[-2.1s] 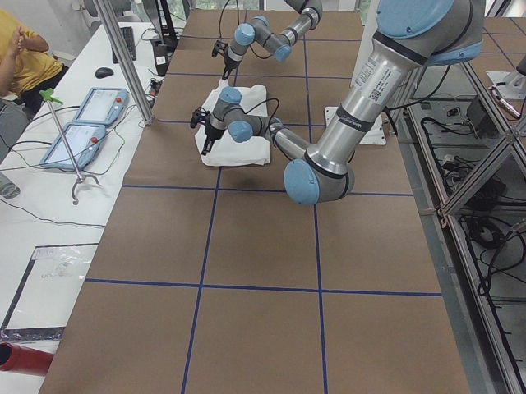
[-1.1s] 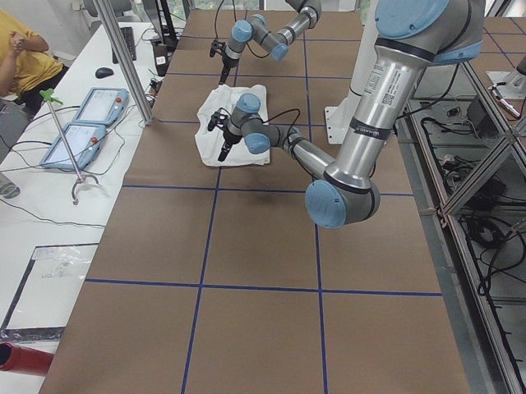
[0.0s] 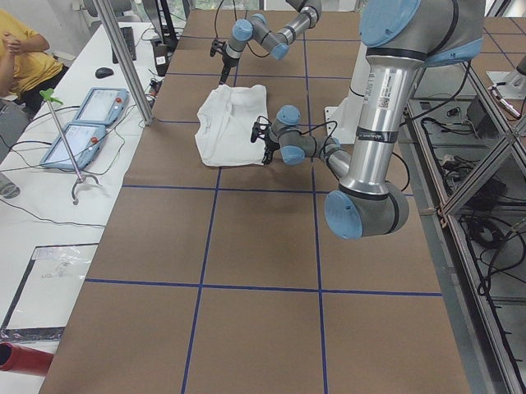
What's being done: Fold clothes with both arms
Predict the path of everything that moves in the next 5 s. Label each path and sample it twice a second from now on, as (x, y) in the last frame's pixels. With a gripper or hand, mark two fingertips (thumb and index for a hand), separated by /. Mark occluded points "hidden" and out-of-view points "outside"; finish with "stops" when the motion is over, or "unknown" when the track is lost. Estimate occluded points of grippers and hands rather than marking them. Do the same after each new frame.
white garment: (234, 127) (233, 128) (228, 132) (217, 142) (208, 149) (203, 153) (201, 154) (201, 154) (201, 154) (205, 149) (209, 143)
hand on the right: (13, 39)/(6, 39) (15, 41)/(8, 43) (16, 42)/(9, 45) (16, 41)/(10, 43) (16, 37)/(9, 38) (15, 27)/(7, 28) (15, 25)/(6, 25) (16, 31)/(8, 32) (17, 36)/(9, 38) (16, 35)/(8, 36) (15, 34)/(6, 34)
robot's left gripper: (263, 163)/(266, 150) (265, 157)/(266, 155) (249, 165)/(249, 164) (195, 180)/(195, 180) (161, 173)/(162, 172) (162, 172)/(169, 162) (168, 171)/(179, 157) stops
robot's right gripper: (221, 85)/(225, 72) (221, 85)/(225, 72) (221, 84)/(225, 72) (222, 85)/(225, 73) (225, 89)/(229, 77) (229, 103)/(236, 94) (235, 116)/(242, 109) (240, 121)/(246, 114) (241, 121)/(245, 116) (243, 119)/(243, 118) (239, 108)/(239, 107)

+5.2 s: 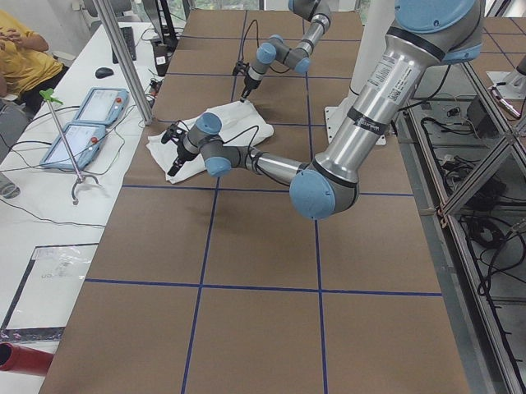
white garment: (210, 140) (230, 131) stops
robot's right gripper: (245, 101)/(245, 101) (276, 103)/(276, 103) (276, 104)/(278, 99) (254, 103)/(259, 91) (243, 118)/(248, 104) (248, 124)/(252, 109) (251, 123)/(253, 107) (251, 111)/(250, 94) (257, 91)/(256, 75) (257, 94)/(257, 79) (261, 115)/(264, 102)

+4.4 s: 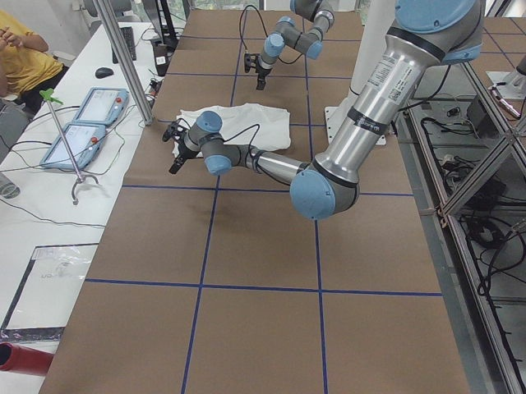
hand on the left: (2, 32)/(8, 28) (4, 35)/(11, 32) (6, 38)/(13, 36) (7, 39)/(14, 37) (6, 39)/(14, 37) (6, 39)/(13, 38) (6, 39)/(12, 39) (6, 39)/(12, 39) (5, 39)/(11, 39) (4, 40)/(10, 40) (2, 37)/(6, 40)
robot's left gripper: (172, 172)/(182, 157) (172, 174)/(182, 159) (173, 174)/(183, 159) (174, 174)/(184, 159) (174, 175)/(184, 160) (174, 176)/(184, 161) (174, 176)/(184, 161) (174, 176)/(184, 161) (175, 176)/(185, 161) (175, 176)/(185, 161) (183, 169)/(192, 153)
robot's right gripper: (258, 91)/(257, 75) (260, 112)/(262, 99) (267, 119)/(270, 105) (271, 115)/(274, 100) (276, 104)/(278, 88) (270, 101)/(272, 86) (239, 109)/(242, 95) (218, 116)/(222, 103) (218, 112)/(220, 98) (220, 97)/(220, 81) (224, 91)/(225, 79)

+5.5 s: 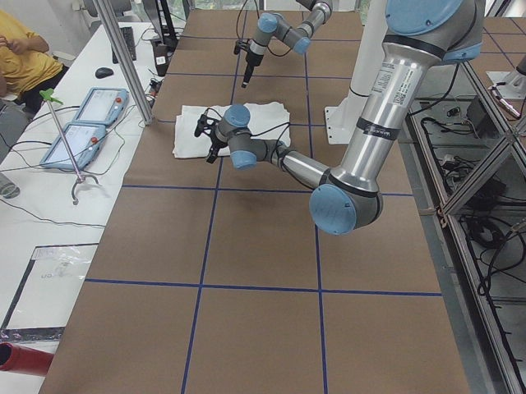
robot's left gripper: (216, 158)/(222, 140) (259, 152)/(261, 134) (278, 153)/(278, 136) (281, 150)/(281, 140) (283, 146)/(283, 142) (283, 144)/(283, 143) (283, 143)/(283, 143) (282, 142)/(282, 142) stops
robot's right gripper: (248, 88)/(250, 80) (260, 92)/(263, 84) (261, 93)/(264, 84) (262, 93)/(265, 85) (263, 94)/(266, 86) (271, 101)/(277, 95) (278, 107)/(288, 101) (280, 114)/(290, 108) (279, 116)/(288, 112) (280, 117)/(284, 116) (278, 116)/(278, 115)

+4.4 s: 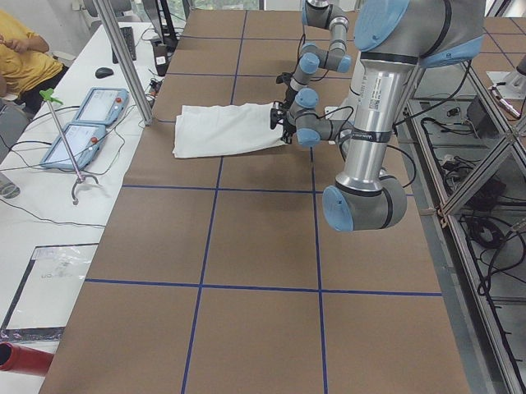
white garment: (232, 130) (232, 129) (236, 128) (245, 128) (243, 131) (242, 134) (239, 136) (234, 136) stops
robot's left gripper: (282, 140)/(282, 139) (283, 139)/(283, 139) (284, 132)/(284, 132) (298, 108)/(298, 108) (289, 113)/(289, 113) (251, 129)/(251, 129) (221, 141)/(221, 140) (207, 140)/(208, 138) (196, 145)/(203, 135) (189, 158)/(201, 146) (190, 160)/(202, 147)
robot's right gripper: (281, 117)/(284, 115) (279, 116)/(279, 116) (278, 109)/(279, 109) (299, 86)/(299, 86) (286, 89)/(287, 88) (254, 100)/(254, 99) (232, 108)/(232, 107) (225, 107)/(226, 107) (218, 107)/(226, 100) (223, 117)/(232, 107) (212, 115)/(220, 107)

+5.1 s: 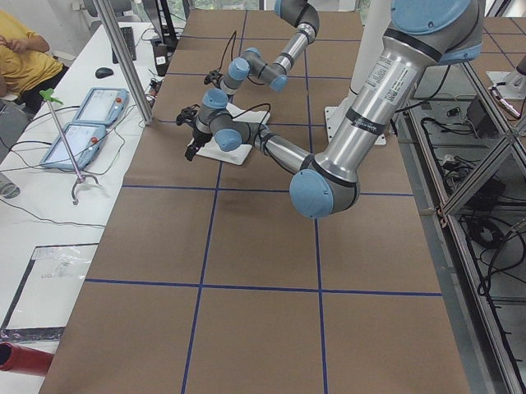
white garment: (231, 135) (229, 133) (227, 132) (226, 131) (225, 131) (225, 131) (223, 129) (219, 126) (218, 124) stops
robot's left gripper: (190, 160)/(202, 147) (190, 160)/(202, 147) (190, 160)/(202, 147) (190, 160)/(202, 147) (191, 161)/(202, 148) (191, 162)/(203, 149) (191, 162)/(203, 149) (191, 162)/(203, 149) (195, 161)/(207, 147) (196, 168)/(210, 155) (188, 208)/(207, 193)
robot's right gripper: (211, 114)/(219, 106) (215, 118)/(221, 113) (215, 111)/(216, 111) (209, 105)/(210, 104) (205, 110)/(212, 100) (222, 127)/(230, 115) (218, 125)/(225, 113) (205, 114)/(213, 101) (191, 84)/(197, 71) (198, 49)/(201, 36) (220, 20)/(218, 10)

